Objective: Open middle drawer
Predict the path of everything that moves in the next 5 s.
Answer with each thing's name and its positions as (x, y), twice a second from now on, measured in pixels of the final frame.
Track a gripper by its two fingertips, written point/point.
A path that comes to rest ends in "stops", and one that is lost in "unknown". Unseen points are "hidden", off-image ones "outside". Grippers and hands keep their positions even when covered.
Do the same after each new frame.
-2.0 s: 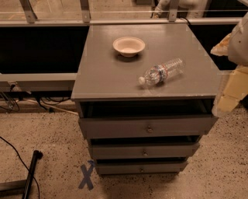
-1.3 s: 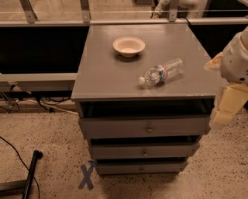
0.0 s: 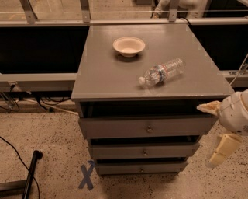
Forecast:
robot gripper: (197, 108)/(210, 166) (194, 123)/(200, 180) (201, 132)/(198, 186) (197, 134)/(194, 187) (197, 141)/(195, 193) (197, 142)/(196, 194) (193, 146)/(197, 196) (189, 150)/(199, 197) (186, 154)/(201, 197) (179, 152)/(194, 194) (173, 149)/(186, 189)

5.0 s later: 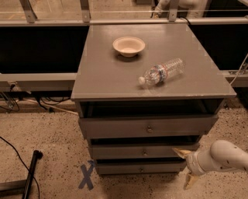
robot gripper: (173, 149)/(186, 189) (173, 144)/(183, 183) (172, 140)/(181, 177) (171, 141)/(177, 172) (171, 142)/(175, 168) (171, 143)/(173, 166) (171, 143)/(174, 170) (171, 143)/(180, 177) (171, 140)/(181, 176) (172, 141)/(178, 171) (172, 143)/(175, 162)

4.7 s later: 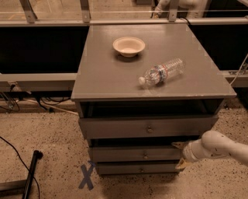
robot gripper: (172, 144)/(176, 168) (172, 143)/(175, 159) (172, 143)/(175, 156) (172, 143)/(175, 156) (172, 143)/(176, 159) (172, 143)/(177, 165) (174, 140)/(179, 171) (176, 139)/(180, 172) (175, 142)/(178, 164) (176, 145)/(178, 157) (179, 149)/(180, 156)

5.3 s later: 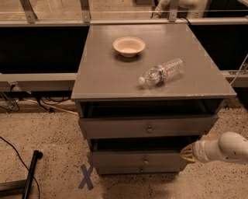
robot gripper: (181, 152)/(181, 155) (180, 151)/(182, 160) (179, 142)/(185, 169) (180, 137)/(188, 173) (180, 139)/(187, 171) (180, 143)/(185, 169) (179, 147)/(183, 167) (180, 154)/(185, 173) (181, 158)/(191, 180) (183, 156)/(197, 186) (182, 151)/(199, 189)

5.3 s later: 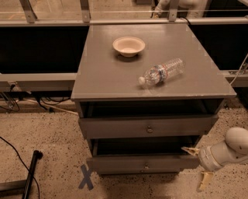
gray middle drawer: (145, 155) (145, 155) (145, 155) (145, 155) (145, 156) (145, 158) (146, 162) (146, 163) stops
robot gripper: (182, 148)/(200, 190) (181, 146)/(193, 187) (177, 143)/(187, 183) (175, 143)/(185, 181) (174, 147)/(182, 179) (173, 153)/(178, 178) (173, 163)/(176, 180) (171, 161)/(185, 189) (170, 159)/(193, 197) (170, 162)/(191, 197) (171, 164)/(189, 197)

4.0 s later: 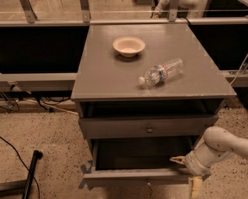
robot gripper: (170, 159)/(193, 197) (170, 162)/(191, 197) (171, 164)/(189, 197) (171, 166)/(187, 197) (171, 168)/(188, 197) (173, 173)/(194, 197) (175, 174)/(196, 197) (177, 163)/(193, 193) (179, 157)/(186, 178) (173, 159)/(176, 166) (167, 163)/(168, 166)

